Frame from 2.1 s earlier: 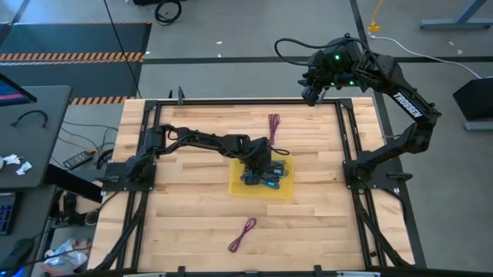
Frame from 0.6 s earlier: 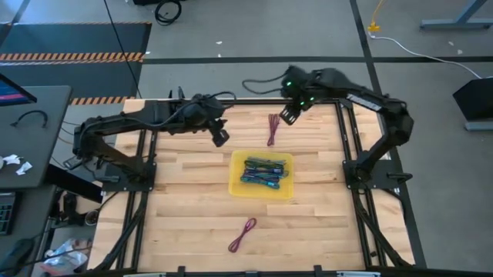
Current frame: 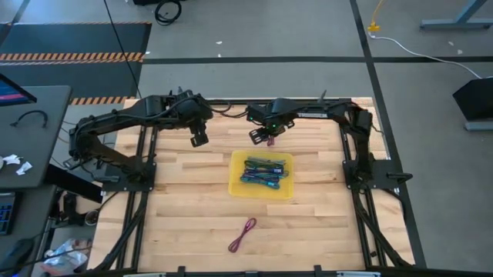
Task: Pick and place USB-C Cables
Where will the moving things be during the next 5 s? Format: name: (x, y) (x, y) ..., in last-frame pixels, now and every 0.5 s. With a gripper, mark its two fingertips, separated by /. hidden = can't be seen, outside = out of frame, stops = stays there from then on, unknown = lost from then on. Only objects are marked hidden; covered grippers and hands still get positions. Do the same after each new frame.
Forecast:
magenta coiled cable: (273, 129) (273, 129) (272, 129) (272, 129) (261, 111) (256, 116) (261, 152) (263, 168) (263, 172) (264, 174) (264, 175)
robot's right gripper: (265, 137)/(273, 134) (268, 132)/(276, 130) (269, 138)/(276, 137) (267, 139)/(270, 139) (262, 127)/(263, 127) (266, 119)/(267, 118) (273, 159)/(273, 158) (275, 179)/(275, 178) (272, 172)/(272, 171) (274, 178)/(274, 177) (275, 181)/(276, 178)

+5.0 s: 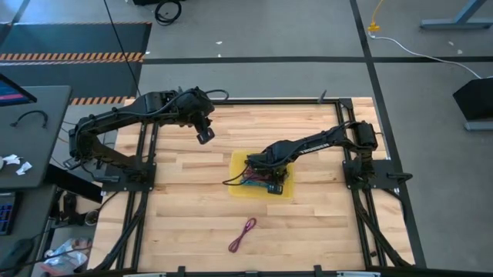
magenta coiled cable: (242, 235) (242, 235) (242, 235) (242, 235) (242, 235) (242, 235) (241, 238) (237, 237) (235, 230) (237, 206) (241, 171)
robot's left gripper: (209, 115)/(212, 121) (207, 116)/(211, 121) (201, 135)/(205, 139) (206, 165)/(211, 169) (220, 207)/(226, 210) (228, 218)/(237, 224) (244, 235)/(252, 239) (238, 231)/(244, 235) (234, 222)/(235, 223) (240, 215)/(241, 216) (241, 168)/(241, 168)
robot's right gripper: (275, 181)/(276, 178) (270, 170)/(271, 163) (279, 115)/(280, 107) (309, 77)/(314, 70) (319, 66)/(325, 59) (316, 68)/(321, 61) (313, 70)/(318, 63) (308, 75)/(311, 68) (304, 79)/(307, 72) stops

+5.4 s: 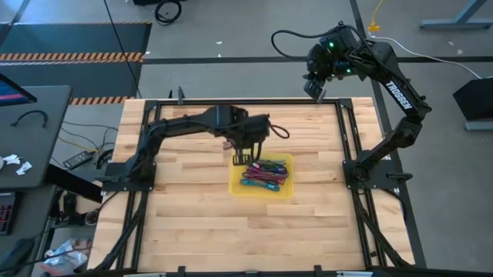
magenta coiled cable: (243, 144) (260, 149) (266, 166) (267, 170) stops
robot's left gripper: (246, 143)/(246, 144) (262, 149)/(262, 150) (266, 165)/(266, 165) (267, 168)/(267, 169) (268, 170)/(268, 170) (269, 168)/(268, 172) (270, 163)/(270, 169) (258, 146)/(259, 152) (233, 131)/(235, 136) stops
robot's right gripper: (303, 78)/(307, 71) (301, 71)/(305, 66) (300, 71)/(305, 66) (300, 71)/(305, 65) (300, 71)/(305, 65) (300, 71)/(305, 65) (300, 71)/(305, 65) (301, 75)/(305, 68) (287, 108)/(290, 102) (278, 146)/(279, 140) (264, 157)/(265, 148)

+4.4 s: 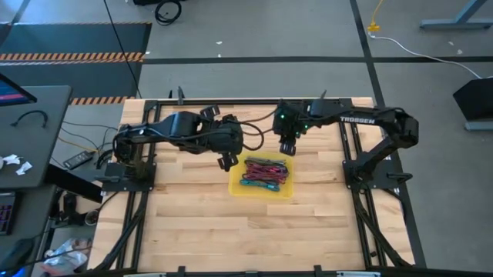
magenta coiled cable: (265, 175) (265, 175) (265, 175) (266, 177) (255, 174) (255, 175) (254, 174) (251, 174) (252, 176) stops
magenta coiled cable: (267, 170) (267, 170) (267, 170) (267, 171) (257, 168) (257, 169) (256, 168) (254, 168) (254, 170) stops
yellow plastic tray: (261, 175) (261, 175) (261, 175) (263, 177) (251, 173) (251, 174) (250, 173) (247, 173) (248, 175) stops
robot's right gripper: (279, 142)/(281, 136) (266, 154)/(267, 146) (265, 161)/(264, 153) (265, 158)/(264, 158) (254, 155)/(254, 154) (253, 154)/(253, 154) (253, 156)/(253, 156) (251, 155)/(251, 154) (249, 157)/(249, 157) (251, 159)/(251, 159) (248, 160)/(247, 157)

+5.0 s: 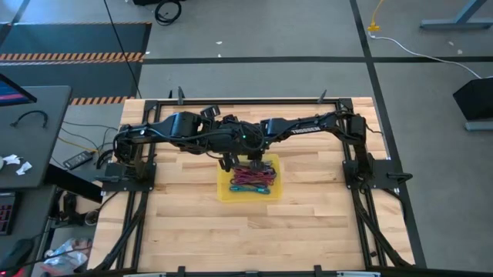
robot's left gripper: (231, 130)/(233, 136) (230, 130)/(231, 134) (217, 123)/(217, 123) (185, 149)/(185, 149) (203, 171)/(203, 171) (215, 145)/(215, 145) (220, 146)/(220, 146) (212, 158)/(212, 158) (197, 157)/(197, 157) (194, 155)/(194, 155) (194, 154)/(194, 155)
robot's right gripper: (248, 160)/(247, 157) (243, 140)/(243, 135) (283, 93)/(283, 93) (364, 93)/(364, 93) (361, 127)/(361, 127) (354, 136)/(354, 136) (336, 140)/(336, 140) (338, 137)/(338, 137) (327, 139)/(327, 139) (313, 144)/(313, 144) (313, 152)/(313, 152)

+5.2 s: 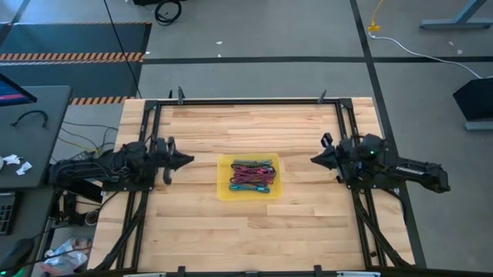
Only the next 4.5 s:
robot's right gripper: (312, 159)/(312, 159) (307, 166)/(307, 165) stops

